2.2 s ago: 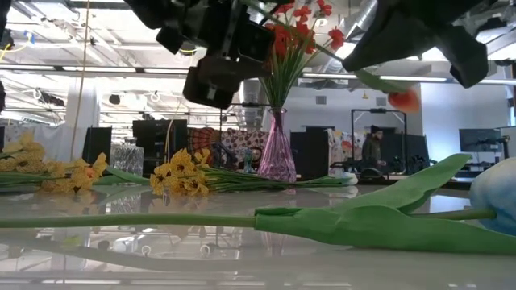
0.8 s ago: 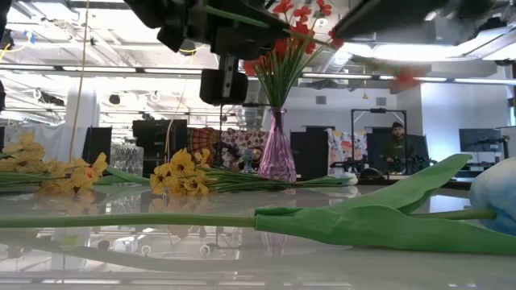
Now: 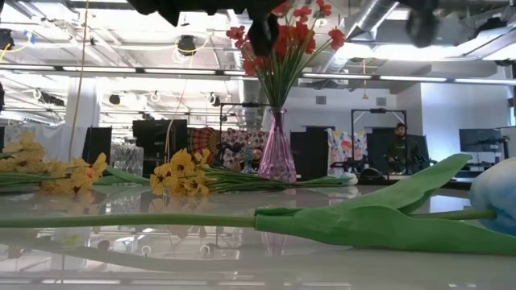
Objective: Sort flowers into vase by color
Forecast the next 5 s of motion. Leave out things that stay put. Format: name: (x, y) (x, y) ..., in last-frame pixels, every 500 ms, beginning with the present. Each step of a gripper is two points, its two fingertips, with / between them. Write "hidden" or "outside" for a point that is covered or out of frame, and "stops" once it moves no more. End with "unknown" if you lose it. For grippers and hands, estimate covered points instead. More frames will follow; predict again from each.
orange tulip: hidden hidden hidden (310, 4) (308, 8) (310, 14) (316, 18) (322, 23) (321, 25) (311, 29) (295, 33)
red flower bunch: (283, 60) (283, 60) (283, 60) (283, 60) (283, 60) (283, 60) (282, 60) (282, 60) (282, 60) (278, 60) (272, 60)
robot's left gripper: outside outside outside outside outside (288, 19)/(286, 5) (235, 101)/(235, 95) (243, 108)/(246, 103) (265, 118)/(271, 113) (278, 118)/(284, 113) (275, 124)/(278, 123)
robot's right gripper: outside outside outside outside outside outside (322, 32)/(322, 32) (318, 30)/(318, 30) (318, 32)/(318, 32) (308, 40)/(308, 40) (287, 41)/(287, 42)

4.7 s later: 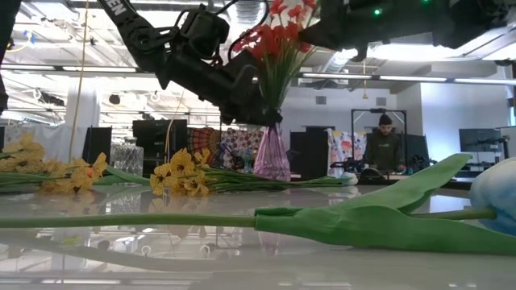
orange tulip: (305, 31) (289, 34) (300, 38) (306, 40) (302, 40) (302, 38) (299, 41) (289, 52) (281, 60) (276, 64) (277, 63)
robot's left gripper: (276, 122)/(281, 119) (275, 125)/(277, 123) (274, 126)/(276, 125) (272, 128)/(275, 127) (271, 132)/(273, 130) (271, 132)/(274, 130) (271, 132)/(274, 130) (271, 132)/(273, 130) (271, 132)/(274, 130) (271, 132)/(274, 130) (270, 125)/(276, 121)
robot's right gripper: (300, 40)/(300, 40) (282, 55)/(282, 55) (299, 49)/(299, 49) (300, 54)/(300, 54) (295, 51)/(295, 51) (299, 48)/(300, 48) (300, 48)/(300, 48) (288, 76)/(288, 76) (276, 100)/(276, 100) (286, 97)/(291, 98) (316, 86)/(323, 94)

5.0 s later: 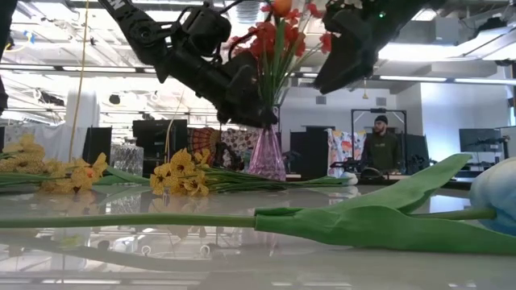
orange tulip: (129, 177) (129, 177) (129, 177) (129, 177) (120, 167) (129, 109) (147, 61) hidden hidden hidden hidden
robot's left gripper: (270, 125)/(276, 121) (223, 118)/(222, 114) (170, 140)/(164, 143) (164, 182)/(162, 186) (147, 176)/(147, 176) (149, 123)/(150, 123) outside outside outside outside outside
robot's right gripper: (316, 86)/(323, 94) (320, 88)/(327, 95) (319, 86)/(326, 94) (316, 73)/(323, 86) (315, 71)/(322, 84) (307, 52)/(311, 67) outside outside outside outside outside

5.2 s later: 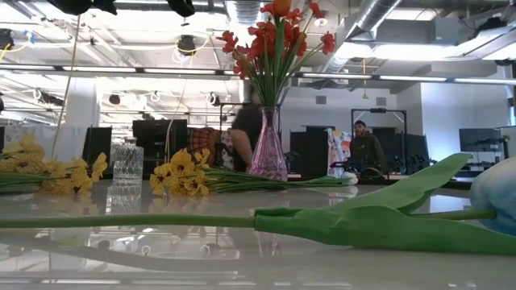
orange tulip: hidden hidden hidden (238, 11) (239, 18) (241, 18) (241, 18) (237, 15) (227, 8) (223, 23) (239, 25)
robot's left gripper: outside outside outside outside outside outside outside outside outside outside (246, 20)/(246, 20)
robot's right gripper: outside outside outside outside outside outside outside outside outside outside (301, 58)/(305, 75)

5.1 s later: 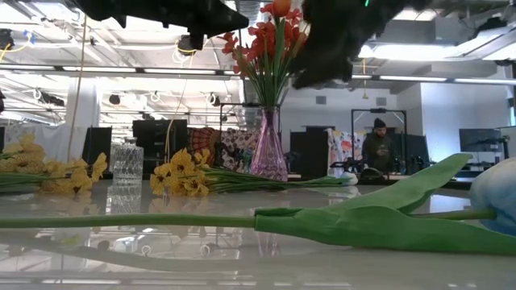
orange tulip: (243, 26) (244, 29) (247, 26) (247, 26) (247, 27) (249, 31) (250, 31) (252, 37) (253, 40) stops
robot's left gripper: (247, 22)/(247, 22) (249, 27)/(249, 27) (253, 20)/(253, 20) (253, 20)/(253, 20) (253, 23)/(253, 23) (257, 28)/(257, 28) (257, 23)/(257, 23) (260, 33)/(260, 33) (263, 43)/(263, 43) stops
robot's right gripper: (290, 74)/(296, 89) (277, 114)/(287, 118) (271, 107)/(281, 111) (265, 103)/(276, 108) (260, 116)/(272, 121) (259, 115)/(271, 120) (258, 113)/(270, 118) (259, 114)/(271, 118) (258, 114)/(271, 118) (259, 114)/(271, 119) (267, 115)/(278, 119)

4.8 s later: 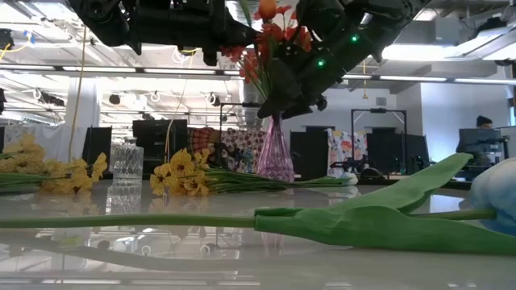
orange tulip: (272, 64) (277, 66) (282, 68) (285, 68) (285, 67) (286, 67) (285, 67) (281, 66) (277, 65) (277, 66) (280, 68)
pink glass vase: (275, 146) (282, 147) (289, 147) (293, 148) (290, 147) (290, 147) (287, 147) (281, 146) (276, 146) (278, 146) (282, 147)
red flower bunch: (269, 63) (274, 64) (279, 64) (282, 66) (281, 65) (281, 64) (280, 64) (275, 64) stops
robot's left gripper: (262, 46)/(262, 46) (261, 44)/(261, 44) (261, 44)/(261, 44) (261, 46)/(261, 46) (262, 39)/(262, 39) (268, 37)/(268, 37) (267, 37)/(267, 37) (268, 37)/(268, 37) (267, 41)/(267, 41) (265, 48)/(265, 48) (262, 54)/(262, 54)
robot's right gripper: (260, 115)/(272, 120) (274, 118)/(285, 122) (276, 122)/(287, 126) (276, 128)/(287, 133) (274, 125)/(286, 132) (271, 120)/(283, 127) (269, 117)/(282, 126) (254, 114)/(268, 125) (248, 102)/(262, 116) (256, 123)/(269, 131) (256, 122)/(268, 131)

